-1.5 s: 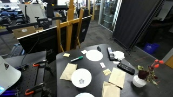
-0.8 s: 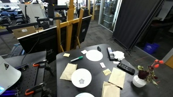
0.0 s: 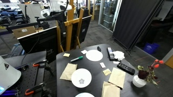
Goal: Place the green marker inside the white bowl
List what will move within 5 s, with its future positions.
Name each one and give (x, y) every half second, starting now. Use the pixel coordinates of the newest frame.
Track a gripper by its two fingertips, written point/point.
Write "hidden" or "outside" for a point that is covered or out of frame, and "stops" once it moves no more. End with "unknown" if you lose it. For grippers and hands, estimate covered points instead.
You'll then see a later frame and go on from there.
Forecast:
gripper: (65, 36)/(63, 32) (69, 43)/(66, 39) (70, 50)/(67, 45) (72, 55)/(70, 50) (76, 56)/(74, 51) (78, 57)/(76, 52) (80, 58)/(77, 53) (82, 58)/(78, 53) (81, 60)/(77, 55) (80, 60)/(78, 57) (80, 59)/(79, 58)

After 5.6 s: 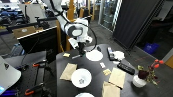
green marker: (78, 56) (77, 53) (74, 50) (73, 48) (74, 49) (77, 50) (79, 53) (82, 57) (83, 63) (81, 69) (81, 72)
gripper: (82, 57)/(81, 55) (81, 53)/(80, 52) (77, 51)/(77, 49) (76, 49)/(76, 48) (78, 51)/(78, 50) (79, 52)/(80, 51) (81, 53)/(82, 52) (84, 57)/(86, 56) (83, 64)/(86, 63) (80, 71)/(83, 70) (81, 74)/(84, 73)

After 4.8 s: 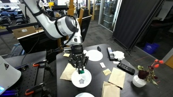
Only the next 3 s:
green marker: (80, 71) (82, 72) (84, 73) (83, 81) stops
gripper: (80, 73)/(83, 72) (83, 74)/(85, 74) (84, 76)/(87, 75) (81, 75)/(89, 73) (79, 70)/(91, 68) (75, 60)/(88, 57) (71, 50)/(85, 47)

